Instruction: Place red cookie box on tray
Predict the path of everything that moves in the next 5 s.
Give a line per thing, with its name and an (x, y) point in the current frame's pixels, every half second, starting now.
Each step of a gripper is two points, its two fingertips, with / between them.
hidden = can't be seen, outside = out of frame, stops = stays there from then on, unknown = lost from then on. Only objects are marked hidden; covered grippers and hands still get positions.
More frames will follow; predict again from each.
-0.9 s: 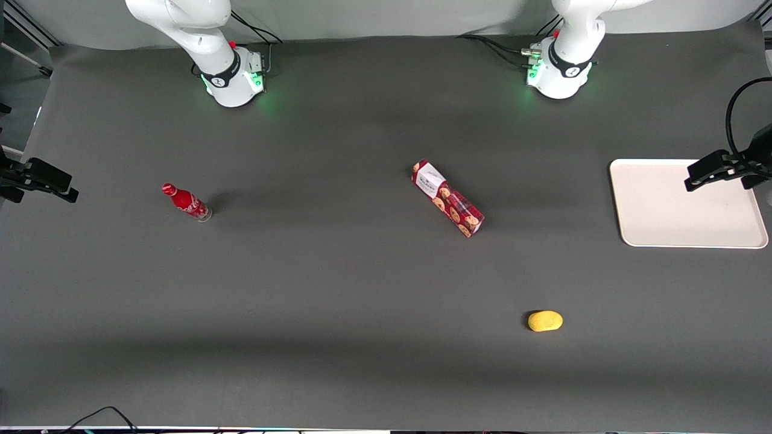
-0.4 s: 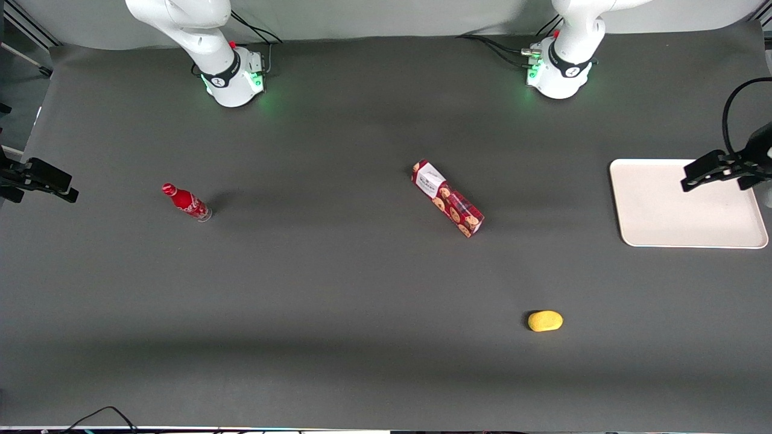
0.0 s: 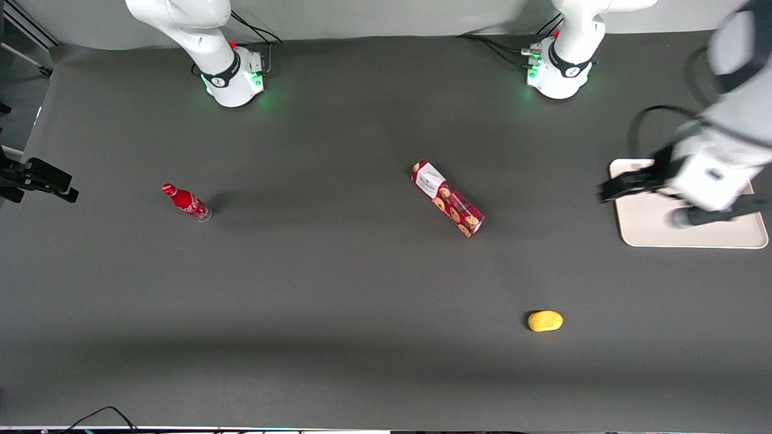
red cookie box: (448, 199) (448, 199) (448, 199) (448, 199) (448, 199) (448, 202) (456, 217) (525, 227) (651, 213) hidden hidden
gripper: (601, 199)/(644, 189) (485, 213)/(517, 192) (445, 205)/(470, 185) (441, 209)/(463, 189) (442, 208)/(455, 196) (446, 206)/(450, 202) (454, 224)/(458, 221) (514, 237)/(519, 234) (635, 220)/(641, 218) outside outside

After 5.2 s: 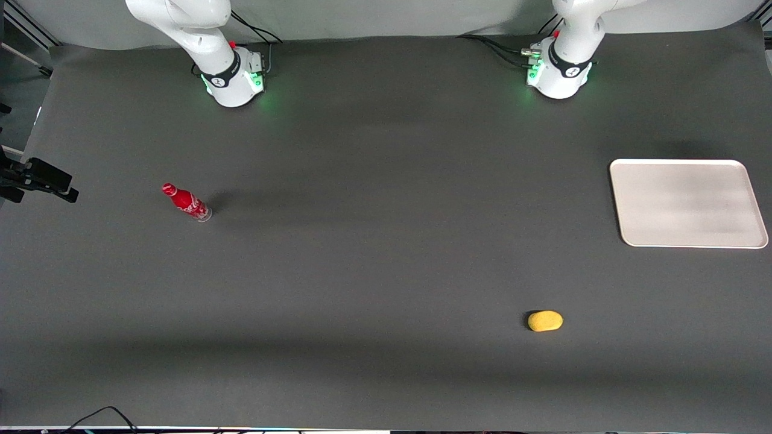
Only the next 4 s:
red cookie box: hidden (768, 186) (758, 192) (750, 195) stops
gripper: outside (768, 188)/outside (754, 196)/(759, 196) (744, 199)/(749, 199) (740, 202)/(758, 201) outside outside (739, 190)/outside (657, 190)/(710, 190)

